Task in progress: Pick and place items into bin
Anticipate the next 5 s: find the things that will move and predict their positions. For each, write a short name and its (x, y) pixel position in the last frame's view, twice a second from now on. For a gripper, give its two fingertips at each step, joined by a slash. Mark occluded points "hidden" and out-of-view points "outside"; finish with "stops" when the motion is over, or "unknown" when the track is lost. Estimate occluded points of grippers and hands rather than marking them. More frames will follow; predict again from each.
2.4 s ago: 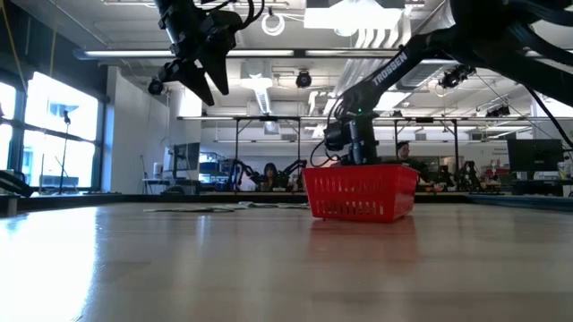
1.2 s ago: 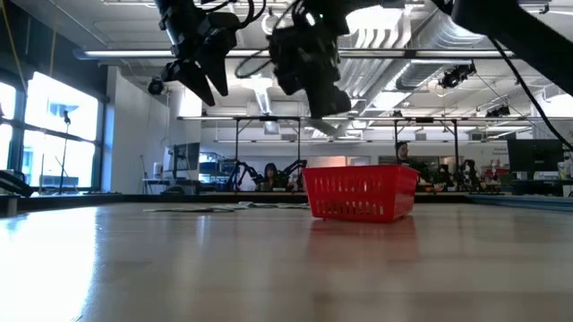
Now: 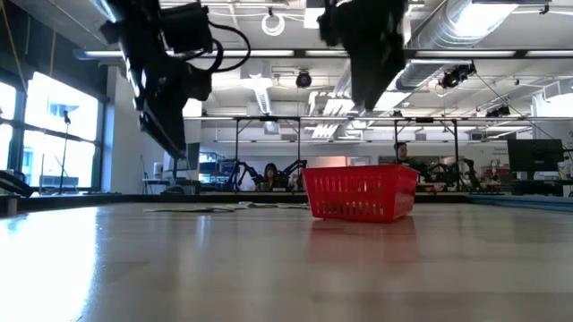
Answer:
small flat packet: (217, 209) (216, 209) (216, 209) (270, 147) (327, 116) hidden hidden hidden hidden hidden hidden
small flat packet: (198, 210) (198, 210) (198, 210) (198, 210) (198, 210) (198, 210) (198, 210) (198, 209) (197, 206) (263, 154) (339, 122)
robot's left gripper: (179, 159)/(183, 151) (214, 188)/(215, 187) (212, 215)/(216, 216) (265, 156)/(266, 155) (332, 117)/(332, 115) (353, 151)/(356, 129) (233, 169)/(234, 161) (205, 200)/(203, 201) (204, 211)/(203, 211) (268, 154)/(268, 154) (347, 117)/(347, 117)
robot's right gripper: (360, 103)/(370, 109) (381, 57)/(395, 61) (383, 62)/(395, 65) (377, 69)/(388, 72) (377, 72)/(388, 76) (383, 73)/(394, 78) (369, 73)/(379, 82) (352, 94)/(360, 103) (348, 103)/(356, 112) (368, 98)/(374, 108) (389, 88)/(397, 95)

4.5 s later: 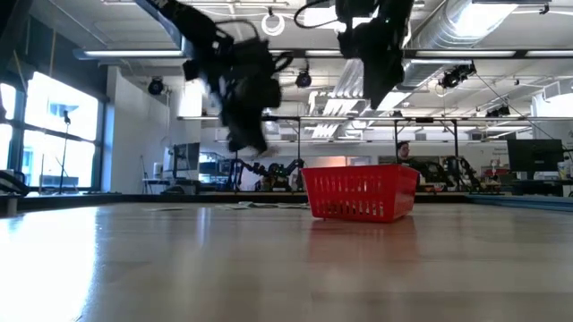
small flat packet: (263, 154) (339, 122) hidden hidden hidden hidden hidden hidden hidden hidden hidden
small flat packet: hidden hidden hidden hidden hidden hidden hidden (355, 124) (359, 141) (364, 158) hidden
robot's left gripper: (268, 154)/(268, 154) (347, 117)/(347, 117) (327, 142)/(333, 120) (214, 166)/(225, 163) (200, 164)/(211, 161) (208, 163)/(220, 159) (210, 163)/(222, 159) (213, 162)/(222, 159) (200, 162)/(206, 161) (198, 163)/(205, 161) (203, 163)/(211, 161)
robot's right gripper: (368, 98)/(374, 108) (389, 88)/(397, 95) (383, 87)/(392, 94) (363, 118)/(371, 126) (360, 179)/(359, 179) (364, 205)/(359, 204) (365, 212)/(364, 211) (356, 142)/(356, 142) (360, 146)/(360, 146) (375, 163)/(377, 164) (381, 172)/(387, 173)

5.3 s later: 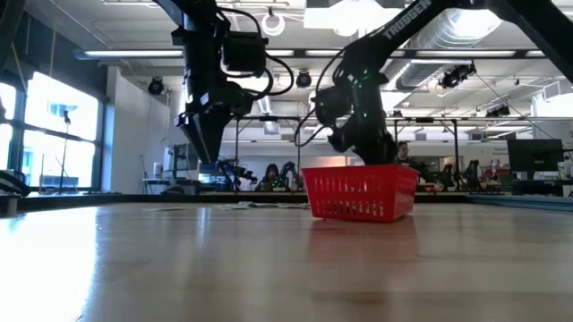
robot's right gripper: (380, 186)/(385, 187) (373, 192)/(376, 192) (372, 200)/(376, 200) (374, 199)/(374, 199) (386, 188)/(387, 188) (383, 198)/(388, 197) (382, 199)/(385, 198) (378, 199)/(385, 199) (395, 212)/(401, 210) (392, 197)/(392, 197) (354, 124)/(356, 130)

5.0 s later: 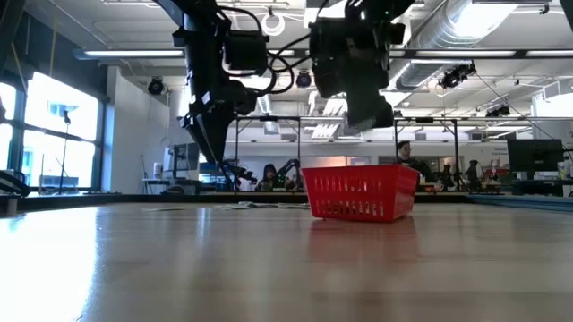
small flat packet: (164, 209) (164, 209) (164, 209) (164, 209) (168, 207) (258, 156) hidden hidden hidden hidden hidden
robot's left gripper: (211, 163)/(218, 160) (203, 163)/(209, 160) (193, 165)/(202, 166) (167, 206)/(181, 206) (171, 207)/(174, 208) (268, 155)/(268, 155) (346, 148)/(347, 143) (291, 144)/(293, 133) (200, 190)/(206, 183) (199, 195)/(209, 186) (231, 172)/(243, 163)
robot's right gripper: (354, 124)/(356, 130) (380, 145)/(389, 147) (397, 177)/(402, 176) (386, 179)/(389, 179) (383, 179)/(387, 179) (377, 137)/(382, 140) (410, 106)/(416, 109) (403, 147)/(402, 146) (393, 195)/(388, 193) (391, 211)/(390, 210) (368, 151)/(369, 152)

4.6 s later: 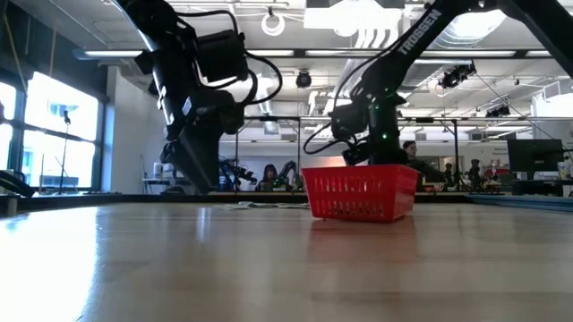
small flat packet: hidden (359, 131) (372, 157) hidden hidden hidden hidden hidden hidden hidden hidden
small flat packet: (255, 205) (255, 205) (255, 205) (263, 180) (273, 148) (316, 121) hidden hidden hidden hidden hidden
small flat packet: (233, 207) (233, 207) (233, 207) (234, 208) (236, 210) (236, 210) (236, 210) (236, 210) (243, 210) (254, 209) (260, 209)
robot's left gripper: (204, 194)/(214, 185) (234, 166)/(247, 157) (230, 172)/(239, 167) (217, 207)/(223, 207) (241, 177)/(242, 177) (295, 114)/(295, 114) (320, 149)/(322, 144) (231, 170)/(241, 166) (246, 200)/(261, 197) (268, 200)/(271, 200) (283, 173)/(284, 173)
robot's right gripper: (390, 209)/(390, 209) (369, 134)/(369, 135) (376, 156)/(380, 164) (388, 145)/(394, 155) (386, 147)/(392, 156) (386, 115)/(394, 119) (392, 91)/(406, 97) (385, 104)/(401, 108) (380, 134)/(395, 133) (380, 138)/(394, 136) (385, 138)/(398, 136)

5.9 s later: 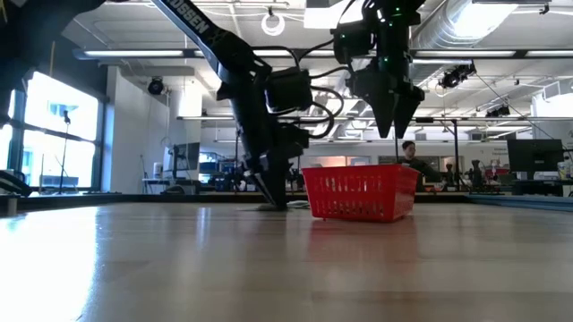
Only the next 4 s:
small flat packet: (270, 207) (297, 166) (321, 161) hidden hidden (290, 214) (290, 214) (292, 214) (322, 156)
robot's left gripper: (277, 211)/(281, 212) (291, 171)/(292, 171) (358, 163)/(360, 160) (348, 180)/(351, 175) (282, 169)/(284, 169) (253, 188)/(255, 186) (281, 196)/(281, 198) (287, 217)/(288, 220) (284, 179)/(285, 179)
robot's right gripper: (385, 138)/(400, 138) (388, 138)/(402, 138) (418, 133)/(425, 131) (409, 135)/(418, 133) (396, 135)/(404, 136) (387, 139)/(392, 142) (393, 139)/(395, 141) (388, 140)/(392, 141) (394, 140)/(398, 140)

